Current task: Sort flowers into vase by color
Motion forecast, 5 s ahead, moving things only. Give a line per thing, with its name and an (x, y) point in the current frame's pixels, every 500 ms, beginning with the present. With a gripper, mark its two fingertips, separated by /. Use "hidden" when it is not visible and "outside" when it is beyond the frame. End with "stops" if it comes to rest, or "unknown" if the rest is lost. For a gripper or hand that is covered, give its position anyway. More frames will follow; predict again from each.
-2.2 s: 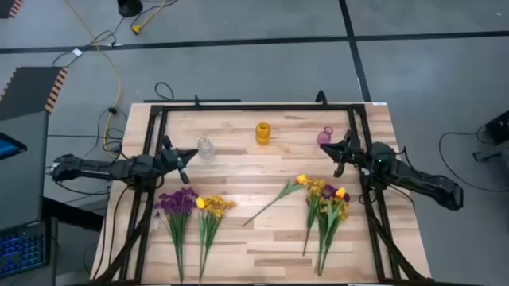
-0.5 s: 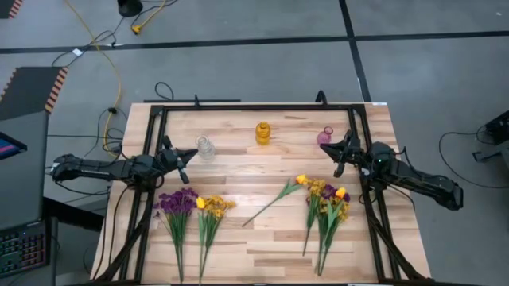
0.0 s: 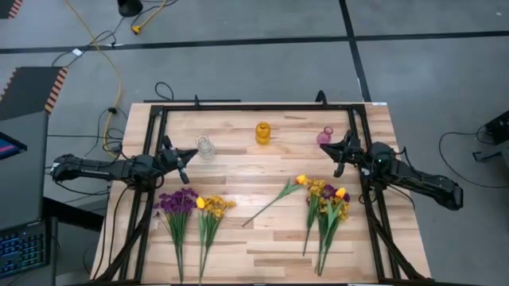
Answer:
robot's right gripper: (320, 147)/(320, 145) (320, 146)/(321, 144) (320, 147)/(323, 138) (322, 145)/(325, 136) (324, 152)/(324, 140) (310, 169)/(309, 155) (294, 173)/(298, 164) (283, 185)/(293, 185) (281, 192)/(293, 195) (283, 195)/(296, 200) (276, 188)/(288, 195)

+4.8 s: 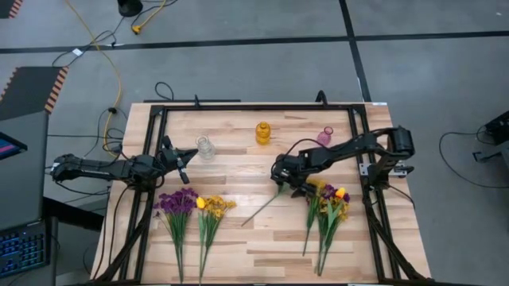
yellow tulip: (280, 191) (281, 192) (282, 192) (282, 195) (282, 189) (292, 149) (321, 118) (343, 100) stops
robot's right gripper: (278, 191)/(290, 197) (278, 186)/(289, 193) (281, 188)/(288, 192) (284, 189)/(285, 189) (281, 182)/(281, 182) (292, 149)/(292, 149) (319, 120)/(319, 119) (339, 100)/(340, 99) stops

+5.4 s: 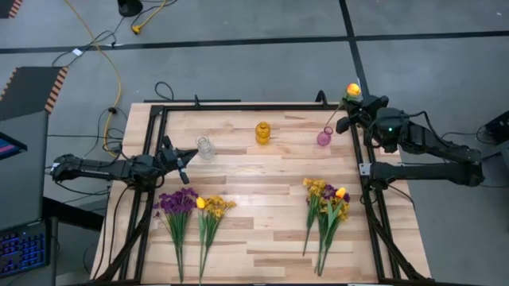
yellow tulip: (346, 101) (346, 102) (349, 101) (344, 104) (339, 109) (333, 113) (328, 116) (328, 117) (327, 118) stops
robot's right gripper: (343, 99)/(344, 99) (341, 101)/(342, 101) (343, 104)/(344, 104) (340, 105)/(341, 105) (340, 107)/(341, 106) (333, 113)/(333, 112) (329, 115)/(330, 114) (329, 115)/(331, 114) (328, 116)/(332, 113) (326, 117)/(334, 112) (324, 125)/(330, 119)

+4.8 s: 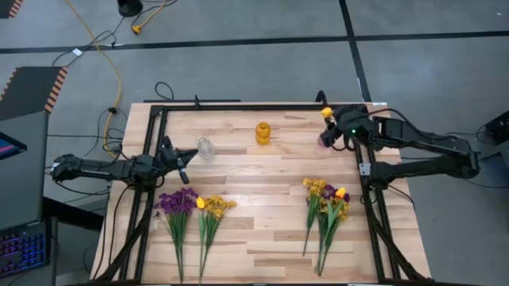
robot's left gripper: (198, 151)/(198, 151) (198, 151)/(198, 151) (198, 151)/(198, 151) (195, 144)/(197, 148) (193, 141)/(197, 151) (206, 153)/(209, 164) (212, 189)/(215, 199) (200, 217)/(208, 222) (205, 221)/(214, 226) (207, 224)/(218, 229) (211, 225)/(222, 229)
robot's right gripper: (324, 121)/(332, 116) (322, 131)/(328, 125) (326, 143)/(330, 137) (326, 147)/(330, 141) (321, 157)/(324, 150) (317, 166)/(319, 159) (312, 175)/(314, 167) stops

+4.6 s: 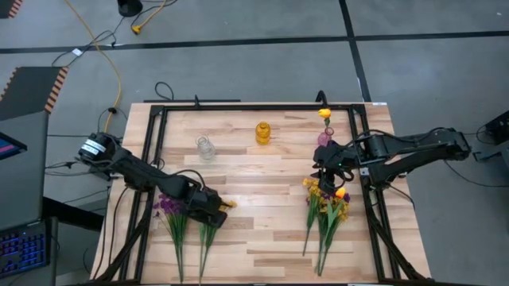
bunch of small yellow flowers: (214, 221) (218, 223) (217, 224) (221, 223) (226, 215) (222, 189) (203, 149) (183, 126) (172, 117) (171, 117) (179, 120)
robot's left gripper: (209, 223)/(219, 227) (212, 226)/(223, 230) (214, 226)/(220, 228) (219, 226)/(219, 226) (226, 224)/(226, 224) (227, 193)/(227, 193) (209, 154)/(209, 154) (187, 128)/(187, 128) (178, 120)/(178, 120) (179, 123)/(179, 123) (186, 125)/(186, 125)

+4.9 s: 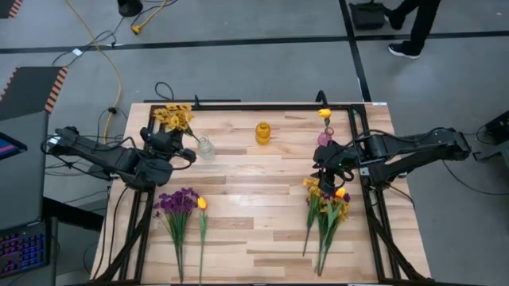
bunch of small yellow flowers: (177, 120) (187, 122) (194, 124) (196, 125) (201, 129) stops
robot's left gripper: (184, 124)/(184, 124) (193, 127)/(193, 127) (195, 127)/(197, 128) (193, 126)/(199, 129) (198, 129)/(204, 132) (199, 132)/(204, 136) (197, 137)/(202, 142) (199, 143)/(203, 149) (202, 155)/(205, 161) (204, 166)/(207, 171) (204, 166)/(207, 171)
robot's right gripper: (311, 177)/(313, 169) (311, 177)/(313, 169) (311, 177)/(313, 169) (311, 177)/(313, 169) (311, 177)/(313, 169) (311, 177)/(313, 169) (311, 177)/(313, 169) (311, 177)/(313, 169) (311, 177)/(314, 170) (313, 186)/(316, 180) (324, 201)/(329, 197)

